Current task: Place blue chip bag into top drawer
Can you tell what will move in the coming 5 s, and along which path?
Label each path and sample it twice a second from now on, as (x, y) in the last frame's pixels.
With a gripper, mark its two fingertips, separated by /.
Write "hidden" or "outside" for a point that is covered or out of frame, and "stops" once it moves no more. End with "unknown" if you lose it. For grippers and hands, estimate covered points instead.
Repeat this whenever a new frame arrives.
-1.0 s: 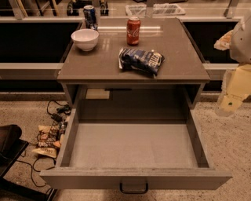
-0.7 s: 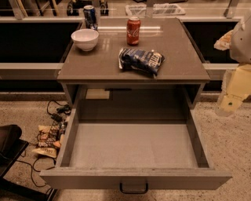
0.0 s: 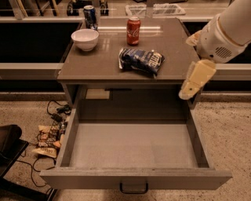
blue chip bag: (141, 62) (141, 62) (141, 62) (141, 62) (141, 62) (141, 62) (140, 62) (138, 61) (138, 59) (139, 58) (142, 52)
robot gripper with yellow fingers: (184, 96)/(187, 41) (165, 87)/(173, 37) (158, 83)/(168, 35) (149, 79)/(162, 32) (133, 75)/(148, 32) (128, 74)/(144, 37) (128, 71)/(140, 46) (130, 67)/(137, 55) (131, 64)/(136, 56) (133, 60)/(137, 53) (136, 52)/(141, 43)

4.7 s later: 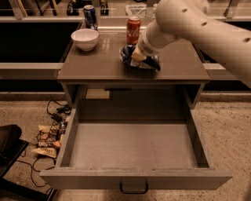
blue chip bag: (140, 57) (143, 49) (142, 61) (138, 88) (129, 110) (124, 122) (122, 123) (121, 124) (117, 135) (114, 146) (114, 146)
robot gripper with yellow fingers: (134, 57)/(138, 50) (137, 49)/(142, 40) (137, 60)/(142, 49) (134, 86)/(137, 74) (124, 110)/(127, 98) (118, 121)/(121, 111) (116, 123)/(120, 113) (115, 124)/(119, 114) (112, 133)/(123, 105) (110, 143)/(129, 96) (113, 141)/(131, 90)

